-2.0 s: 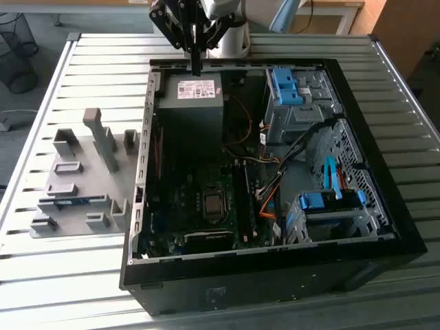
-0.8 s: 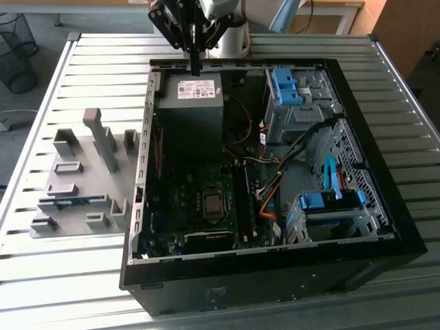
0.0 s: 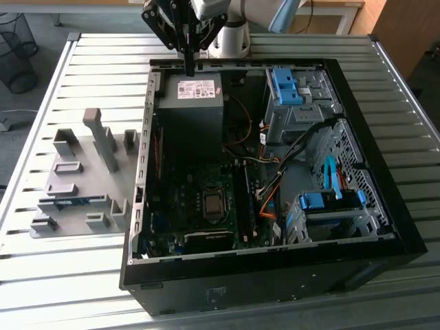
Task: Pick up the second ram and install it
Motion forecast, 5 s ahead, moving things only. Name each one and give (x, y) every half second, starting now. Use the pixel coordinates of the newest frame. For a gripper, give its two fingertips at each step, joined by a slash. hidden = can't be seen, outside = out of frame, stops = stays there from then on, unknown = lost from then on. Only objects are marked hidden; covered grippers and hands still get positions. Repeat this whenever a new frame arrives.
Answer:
robot gripper: (188, 75)/(192, 74) (186, 75)/(190, 75) (184, 76)/(188, 76) (183, 76)/(187, 76) (181, 77)/(185, 77) (179, 77)/(184, 77) (178, 78)/(182, 78) (177, 78)/(181, 78) stops

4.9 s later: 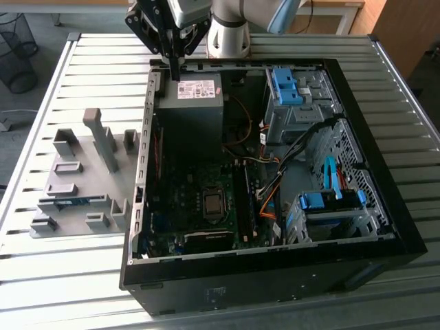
robot gripper: (174, 79)/(178, 79) (173, 79)/(177, 79) (171, 80)/(175, 79) (170, 80)/(174, 79) (169, 80)/(173, 79) (168, 80)/(172, 79) (167, 80)/(172, 80) stops

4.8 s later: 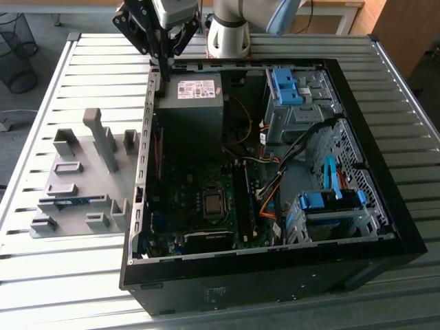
robot gripper: (164, 80)/(168, 80) (163, 80)/(167, 80) (162, 80)/(166, 80) (161, 80)/(165, 80) (159, 80)/(164, 80) (158, 80)/(162, 80) (157, 80)/(161, 80) (155, 80)/(159, 80) stops

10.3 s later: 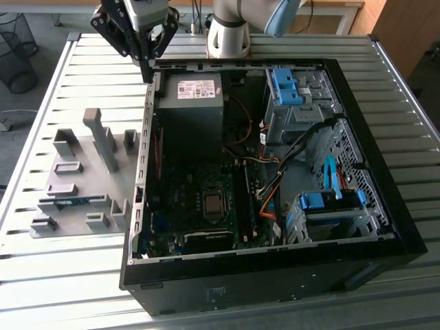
robot gripper: (146, 82)/(150, 81) (145, 82)/(149, 82) (144, 82)/(148, 82) (143, 82)/(147, 82) (137, 82)/(141, 82) (126, 83)/(130, 83) (116, 84)/(120, 84) (108, 86)/(113, 86) (100, 90)/(105, 90) (92, 96)/(97, 96) (81, 99)/(86, 99)

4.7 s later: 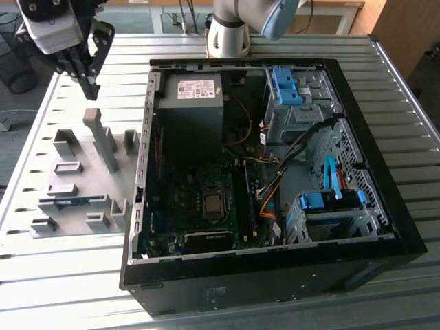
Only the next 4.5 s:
robot gripper: (89, 98)/(94, 98) (75, 99)/(80, 99) (65, 100)/(70, 101) (56, 103)/(60, 104) (47, 109)/(51, 110) (39, 112)/(43, 113) (31, 113)/(36, 114) stops

